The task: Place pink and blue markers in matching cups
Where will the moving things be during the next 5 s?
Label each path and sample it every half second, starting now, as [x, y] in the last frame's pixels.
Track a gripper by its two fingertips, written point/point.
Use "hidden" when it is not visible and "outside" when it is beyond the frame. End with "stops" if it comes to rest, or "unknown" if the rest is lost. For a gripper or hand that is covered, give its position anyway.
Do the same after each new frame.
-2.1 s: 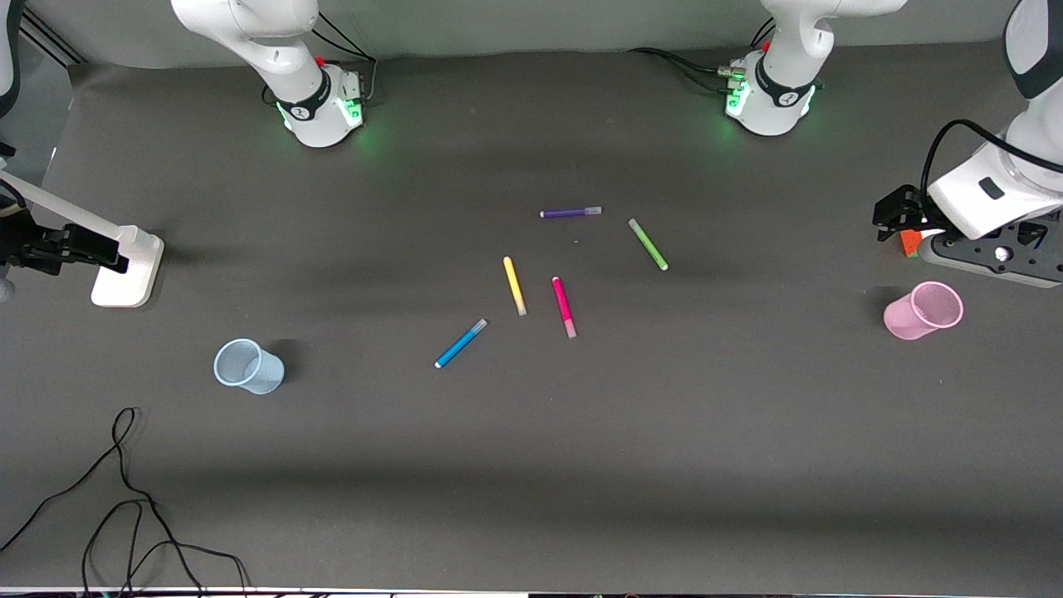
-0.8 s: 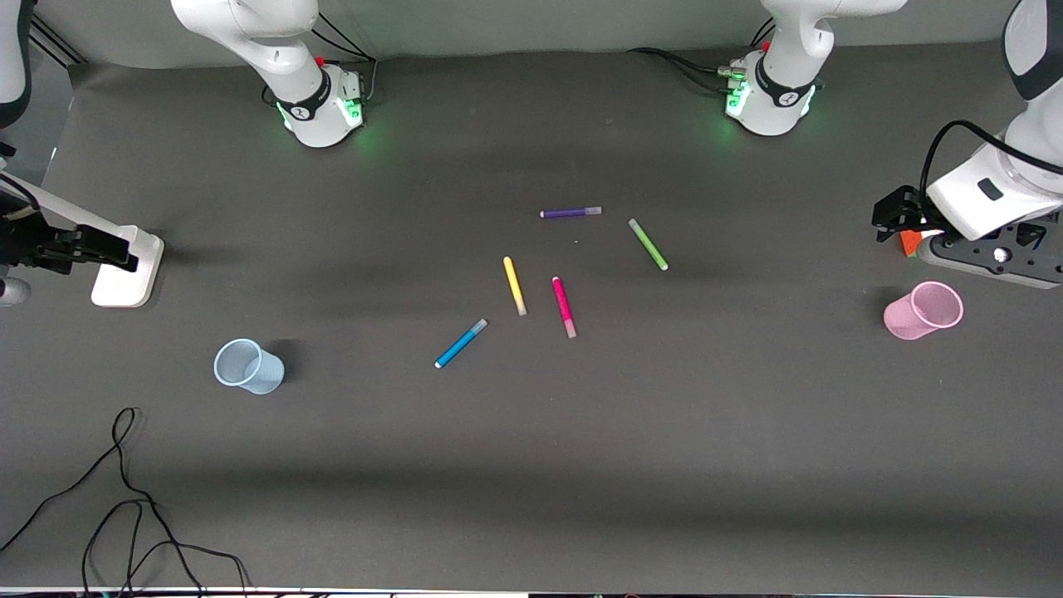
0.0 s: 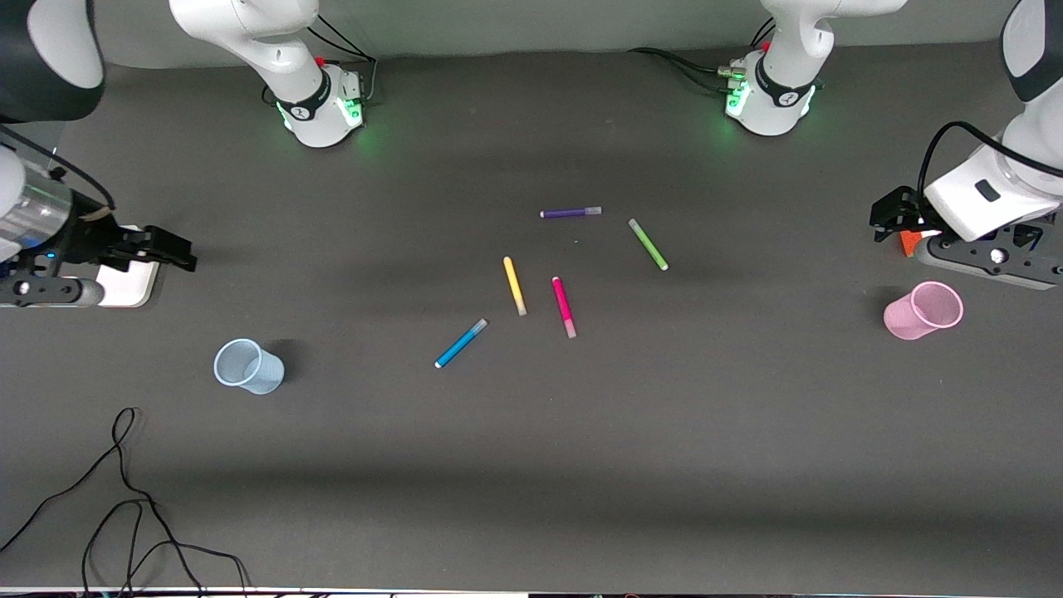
robot's left gripper: [880, 235]/[953, 251] [852, 229]/[916, 246] [725, 257]/[787, 266] [623, 290]/[675, 291] [562, 314]/[606, 306] [557, 317]/[596, 305] [557, 312]/[590, 303] [565, 310]/[580, 307] [594, 318]/[601, 317] [681, 291]/[691, 291] [831, 257]/[842, 260]
robot's right gripper: [132, 266]/[193, 266] [189, 255]/[248, 260] [274, 245]/[328, 263] [363, 243]/[404, 278] [403, 247]/[433, 290] [415, 266]/[443, 308] [433, 284]/[459, 323] [441, 301]/[465, 337] [453, 313]/[475, 346] [454, 315]/[476, 348] [463, 315]/[483, 343]

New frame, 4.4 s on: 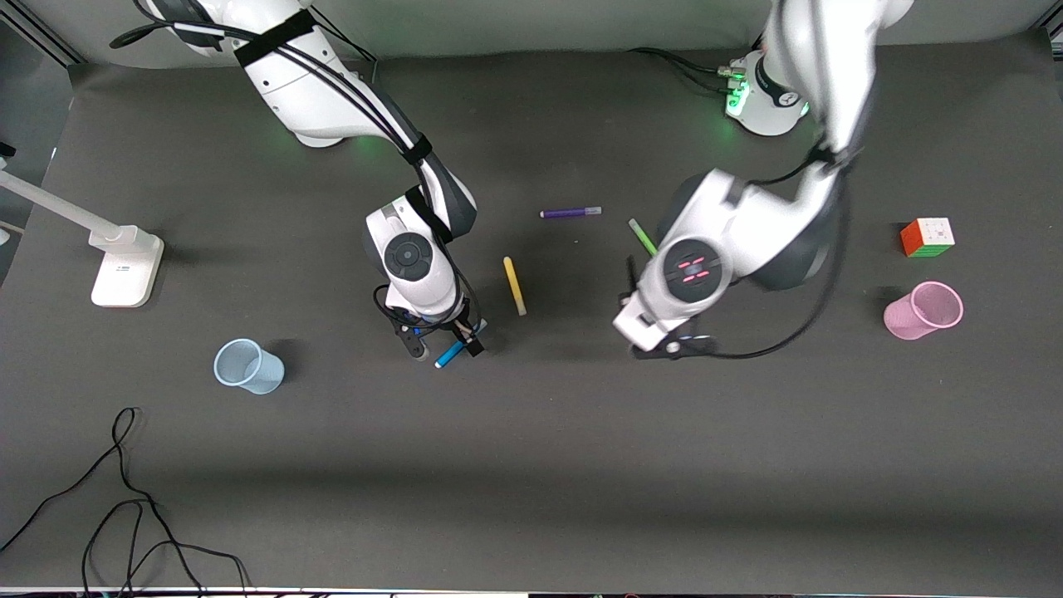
blue marker: [460, 344] [460, 344] [460, 344] [459, 342] [446, 339] [400, 336] [283, 328] [171, 316] [137, 305] [161, 299] [185, 312]
pink marker: hidden hidden [914, 271] [943, 286] [933, 293] [925, 298] [919, 303] [915, 308] stops
robot's left gripper: [652, 303]/[661, 303] [792, 266]/[803, 268] [894, 258]/[905, 264] [942, 280]/[950, 289] [940, 269]/[945, 278] [916, 283]/[919, 291] [928, 292]/[932, 301] [927, 300]/[931, 310] [928, 281]/[949, 325] [975, 279]/[1007, 329] [927, 241]/[981, 277]
robot's right gripper: [453, 315]/[475, 348] [461, 314]/[483, 344] [467, 318]/[483, 339] [475, 327]/[480, 333] [473, 330]/[478, 336] [425, 312]/[432, 319] [297, 295]/[306, 300] [161, 284]/[172, 285] [137, 274]/[147, 274] [160, 269]/[170, 269] [174, 285]/[183, 285]

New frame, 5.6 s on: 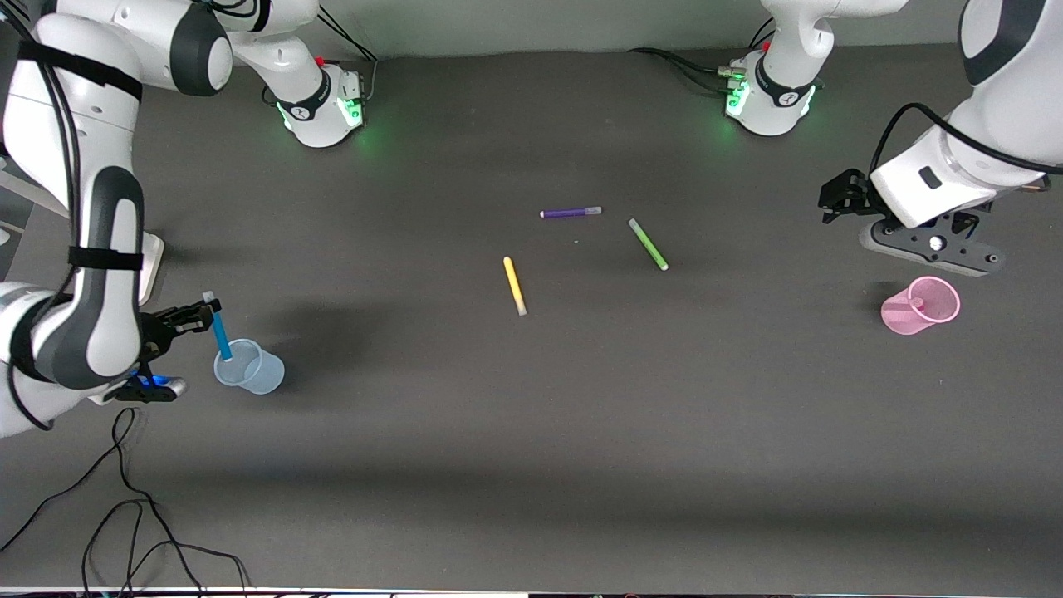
blue marker: [218, 327] [232, 332] [234, 332] [244, 353] [249, 363] stops
robot's left gripper: [829, 217]/[896, 235] [833, 222]/[900, 238] [833, 222]/[900, 238] [833, 222]/[900, 238] [832, 223]/[900, 239] [832, 223]/[900, 239] [832, 223]/[900, 239] [832, 226]/[899, 241] [840, 228]/[908, 242] [844, 228]/[913, 240] [879, 233]/[947, 240]
robot's right gripper: [211, 304]/[218, 304] [223, 310]/[230, 310] [225, 311]/[232, 311] [211, 315]/[239, 314] [186, 329]/[230, 325] [140, 308]/[197, 307] [131, 288]/[190, 290] [103, 272]/[159, 275] [78, 259]/[134, 263] [71, 256]/[129, 260] [72, 252]/[130, 256]

